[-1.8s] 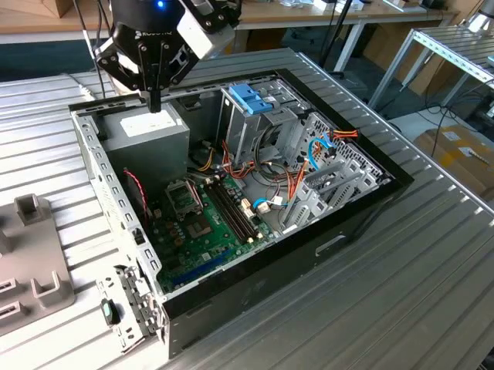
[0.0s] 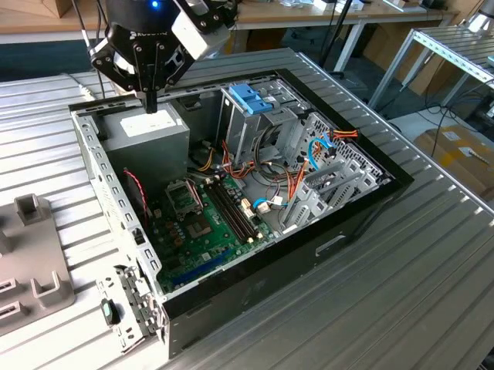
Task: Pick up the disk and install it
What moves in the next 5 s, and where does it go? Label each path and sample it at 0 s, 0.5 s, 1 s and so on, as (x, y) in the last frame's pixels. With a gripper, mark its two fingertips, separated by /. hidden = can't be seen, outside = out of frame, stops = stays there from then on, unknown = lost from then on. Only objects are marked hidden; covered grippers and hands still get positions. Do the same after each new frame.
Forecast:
gripper: (155, 112)/(154, 112) (155, 112)/(154, 112) (153, 112)/(152, 112) (150, 113)/(150, 113) (147, 114)/(147, 114) (144, 114)/(144, 114) (140, 115)/(140, 115) (135, 116)/(135, 116) (130, 117)/(130, 117) (125, 118)/(124, 119) (121, 119)/(121, 119)

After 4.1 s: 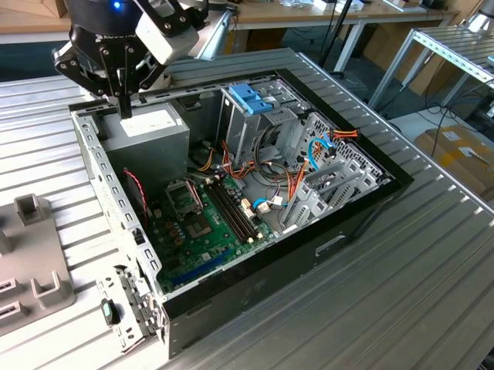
gripper: (130, 117)/(129, 118) (124, 119)/(124, 119) (121, 119)/(120, 119) (116, 121)/(115, 121) (112, 121)/(112, 121) (108, 122)/(108, 122) (103, 123)/(102, 124) (99, 124)/(98, 124) (94, 125)/(93, 126) (90, 126)/(89, 126) (85, 128)/(84, 128)

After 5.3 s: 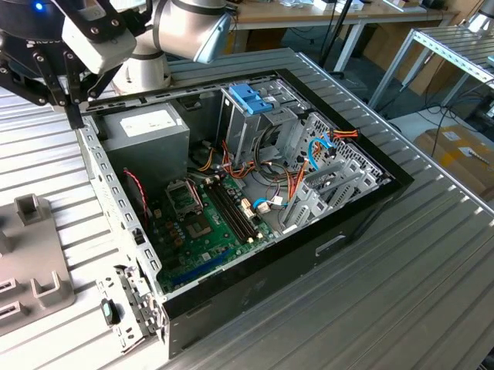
gripper: (81, 128)/(81, 128) (75, 130)/(75, 130) (70, 131)/(70, 131) (64, 132)/(63, 132) (59, 133)/(58, 133) (55, 134)/(54, 134) (49, 135)/(49, 136) (44, 137)/(44, 137) (38, 138)/(38, 138) (32, 139)/(31, 140) (26, 141)/(25, 141)

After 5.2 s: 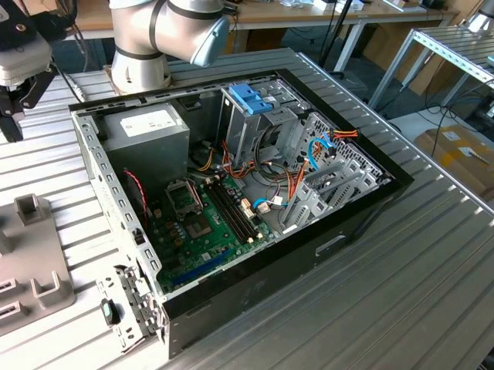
gripper: (23, 141)/(22, 142) (14, 144)/(13, 144) (2, 146)/(2, 146) outside outside outside outside outside outside outside outside

